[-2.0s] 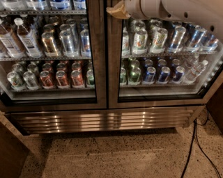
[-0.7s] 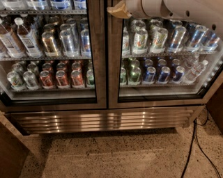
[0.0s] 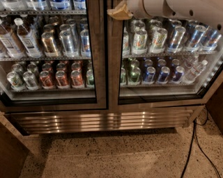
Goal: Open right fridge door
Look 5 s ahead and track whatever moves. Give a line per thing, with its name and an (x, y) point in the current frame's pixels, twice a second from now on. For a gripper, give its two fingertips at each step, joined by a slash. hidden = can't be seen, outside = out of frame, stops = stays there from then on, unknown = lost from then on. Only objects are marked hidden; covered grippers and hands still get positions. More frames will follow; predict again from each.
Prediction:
robot gripper with yellow fingers: (108, 10)/(107, 12) (109, 13)/(108, 15) (109, 15)/(108, 17) (109, 16)/(108, 18) (111, 18)/(110, 20) (113, 19)/(111, 21) (113, 20)/(111, 22) (113, 21)/(111, 23) (113, 22)/(112, 24) (114, 22)/(113, 25) (115, 23)/(114, 25)

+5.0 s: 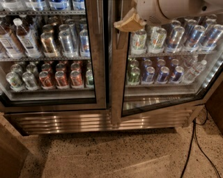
steel-framed glass fridge door: (164, 57) (165, 57) (165, 57) (166, 58) (166, 59) (166, 59) (166, 60) stops
robot gripper with yellow fingers: (115, 23)/(114, 25) (118, 23)/(117, 26) (120, 24)/(119, 26) (124, 23)/(123, 25) (126, 26)/(125, 28) (133, 30)/(131, 33) (139, 33)/(137, 35) (142, 34)/(140, 36) (142, 34)/(140, 36) (144, 34)/(141, 37) (145, 35)/(143, 38)

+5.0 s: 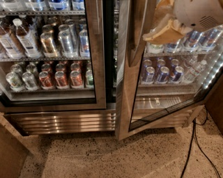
robot gripper with yellow fingers: (145, 35)/(143, 38) (144, 30)/(142, 34) (158, 29)/(157, 57) (181, 29)/(181, 94) (203, 29)/(204, 131) (203, 29)/(204, 131) (203, 29)/(204, 131) (203, 29)/(204, 131) (193, 29)/(192, 131) (169, 27)/(166, 125) (129, 24)/(124, 110)

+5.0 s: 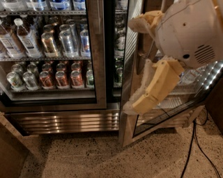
steel-framed glass fridge door: (171, 63) (171, 64) (172, 64) (172, 65) (172, 65) (173, 66) (174, 66) (175, 67) (176, 67) stops
robot gripper with yellow fingers: (129, 24)/(124, 110) (108, 20)/(105, 109) (82, 14)/(76, 103) (53, 7)/(43, 94) (25, 0)/(10, 85) stops

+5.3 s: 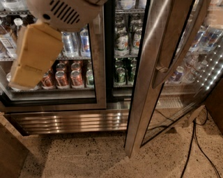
steel-framed glass fridge door: (177, 69) (178, 69) (179, 70) (180, 71) (181, 72) (183, 74) (185, 76) (187, 78) (189, 84) (191, 94) (192, 113)
robot gripper with yellow fingers: (26, 0)/(10, 85) (26, 0)/(10, 85) (25, 4)/(10, 77) (24, 16)/(11, 64) (19, 36)/(15, 49) stops

